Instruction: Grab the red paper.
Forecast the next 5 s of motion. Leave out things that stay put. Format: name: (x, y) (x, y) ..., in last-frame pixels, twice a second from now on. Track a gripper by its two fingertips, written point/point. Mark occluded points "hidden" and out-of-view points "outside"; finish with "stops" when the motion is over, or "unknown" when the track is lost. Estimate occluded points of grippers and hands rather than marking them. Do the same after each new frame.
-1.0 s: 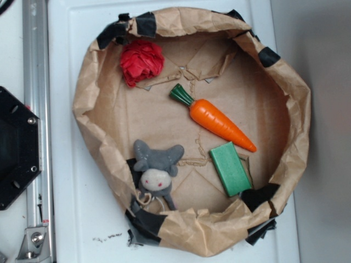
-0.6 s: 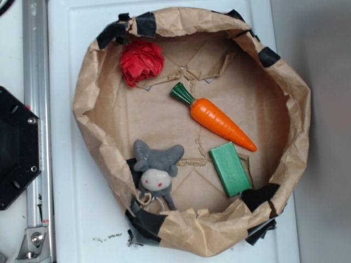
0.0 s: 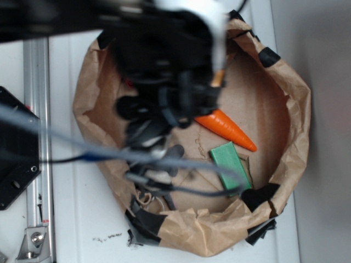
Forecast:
crumpled red paper: (141, 62) hidden (141, 62) (141, 62) (141, 65) hidden (140, 91) (132, 110) (135, 109) (141, 112) (142, 113)
robot's right gripper: (173, 68)/(153, 130) (168, 65)/(137, 106) (137, 10)/(110, 56) (136, 9)/(110, 54) (144, 39)/(119, 79) (148, 54)/(129, 88) (153, 64)/(139, 94) (163, 88)/(158, 105) (170, 78)/(160, 108) (162, 46)/(137, 92) (143, 70)/(116, 109)

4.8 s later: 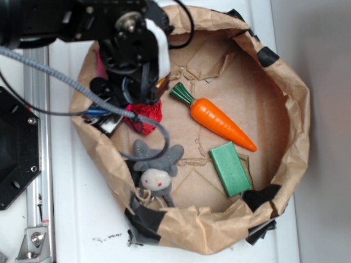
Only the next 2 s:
crumpled red paper: (141, 112) (143, 114) (148, 118) (149, 116) (150, 115)
gray plush animal: (157, 171) (157, 171) (166, 170) (171, 172) (173, 173)
robot's right gripper: (147, 69)/(120, 109) (143, 73)/(119, 113) (166, 105)/(144, 144) (166, 112)/(149, 144) (181, 75)/(165, 115)

